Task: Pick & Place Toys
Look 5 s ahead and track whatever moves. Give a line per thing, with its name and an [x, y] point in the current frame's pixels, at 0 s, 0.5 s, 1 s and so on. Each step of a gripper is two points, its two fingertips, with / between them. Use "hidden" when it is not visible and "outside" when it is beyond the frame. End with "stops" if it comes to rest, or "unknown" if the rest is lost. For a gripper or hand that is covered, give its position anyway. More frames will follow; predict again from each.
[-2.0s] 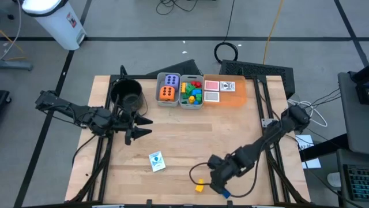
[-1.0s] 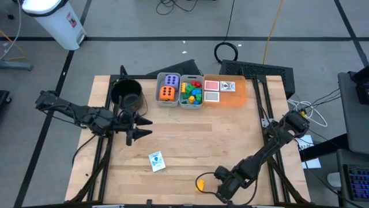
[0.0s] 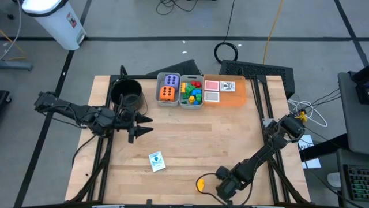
blue toy block: hidden [235, 190] [234, 190] [233, 191] [226, 179] [208, 150] [189, 120] [182, 107] [183, 106] stops
robot's left gripper: [154, 121]/[154, 129] [154, 121]/[154, 130] [154, 121]/[154, 130] [154, 121]/[154, 130] [154, 121]/[154, 130] [154, 122]/[154, 130] [161, 113]/[161, 121] [179, 104]/[178, 112] [187, 104]/[183, 111] stops
robot's right gripper: [227, 193]/[233, 185] [229, 192]/[234, 186] [229, 192]/[233, 187] [230, 191]/[233, 187] [225, 187]/[228, 183] [206, 155]/[209, 152] [186, 114]/[189, 110] [181, 106]/[182, 102] [182, 108]/[182, 104] [184, 100]/[184, 96] [184, 102]/[184, 98]

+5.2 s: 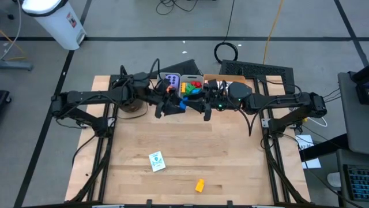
blue toy block: [183, 103] [183, 103] [183, 102] [183, 102] [184, 98] [189, 90] [195, 84] [195, 83] [195, 83] [195, 87] [195, 88]
robot's left gripper: [189, 104]/[185, 111] [189, 103]/[186, 110] [188, 106]/[186, 109] [187, 106]/[185, 110] [187, 102]/[185, 105] [190, 94]/[190, 97] [195, 88]/[197, 91] [191, 84]/[194, 87] [189, 86]/[192, 89] [189, 89]/[192, 93] [189, 91]/[191, 94]
robot's right gripper: [184, 102]/[184, 98] [184, 102]/[184, 98] [184, 102]/[184, 98] [184, 102]/[184, 96] [190, 84]/[191, 76] [194, 80]/[196, 71] [216, 83]/[221, 74] [218, 93]/[224, 88] stops

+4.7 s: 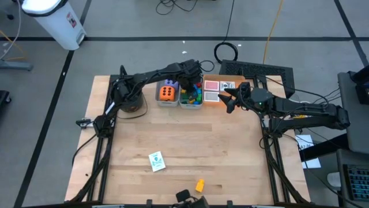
robot's left gripper: [189, 91]/[191, 95] [189, 90]/[191, 94] [190, 83]/[195, 91] [192, 61]/[197, 72] [180, 47]/[184, 57] [176, 73]/[178, 81] [160, 106]/[160, 113] [154, 121]/[153, 129] [155, 118]/[154, 127] stops
robot's right gripper: [218, 95]/[224, 89] [218, 95]/[224, 90] [218, 95]/[224, 90] [218, 95]/[224, 89] [218, 94]/[224, 89] [218, 94]/[224, 90] [216, 95]/[221, 93] [196, 126]/[197, 122] [192, 166]/[193, 156] [204, 185]/[197, 175] [206, 188]/[197, 180]

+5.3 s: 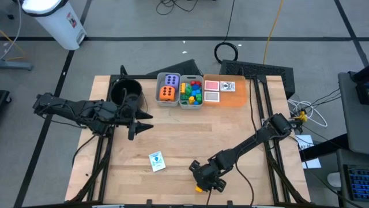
robot's right gripper: [206, 188]/[197, 181] [205, 184]/[199, 180] [204, 186]/[198, 181] [204, 186]/[199, 183] [202, 185]/[200, 184] [201, 187]/[198, 184] [201, 194]/[194, 187] [200, 192]/[192, 184] [200, 192]/[192, 184] [200, 193]/[194, 187] [199, 189]/[195, 185]

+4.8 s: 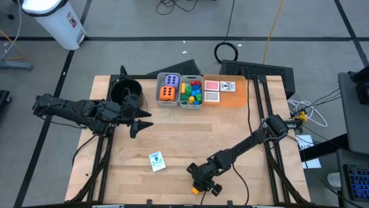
yellow toy block: [197, 188] [191, 180] [185, 164] [184, 150] [184, 129] [184, 113] stops
robot's left gripper: [152, 115]/[154, 124] [152, 115]/[154, 124] [152, 115]/[154, 124] [152, 115]/[154, 124] [156, 112]/[158, 118] [176, 114]/[178, 119] [180, 115]/[182, 119] [181, 112]/[183, 116] [184, 112]/[186, 115] stops
robot's right gripper: [199, 192]/[195, 188] [194, 182]/[191, 178] [187, 163]/[186, 159] [183, 153]/[183, 148] [182, 132]/[182, 127] [184, 116]/[185, 111] stops

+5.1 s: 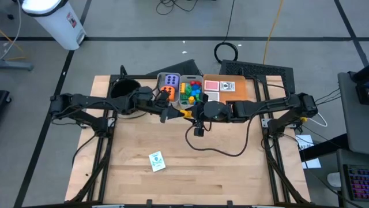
yellow toy block: [186, 113] [185, 107] [185, 102] [184, 100] [184, 99] [184, 97] [187, 90] [189, 83] [190, 78] [191, 76] [187, 85]
robot's left gripper: [185, 115]/[185, 115] [184, 109]/[184, 109] [183, 102]/[183, 102] [183, 101]/[183, 101] [183, 100]/[182, 100] [183, 99]/[183, 99] [184, 96]/[182, 97] [180, 84]/[177, 84] [172, 72]/[169, 73] [170, 72]/[166, 73] [155, 64]/[149, 67]
robot's right gripper: [184, 118]/[185, 111] [187, 113]/[189, 102] [182, 106]/[185, 94] [182, 103]/[184, 93] [182, 102]/[183, 95] [182, 101]/[183, 96] [182, 100]/[184, 94] [184, 90]/[186, 84] [193, 78]/[195, 73] [190, 77]/[192, 73] [190, 92]/[191, 89]

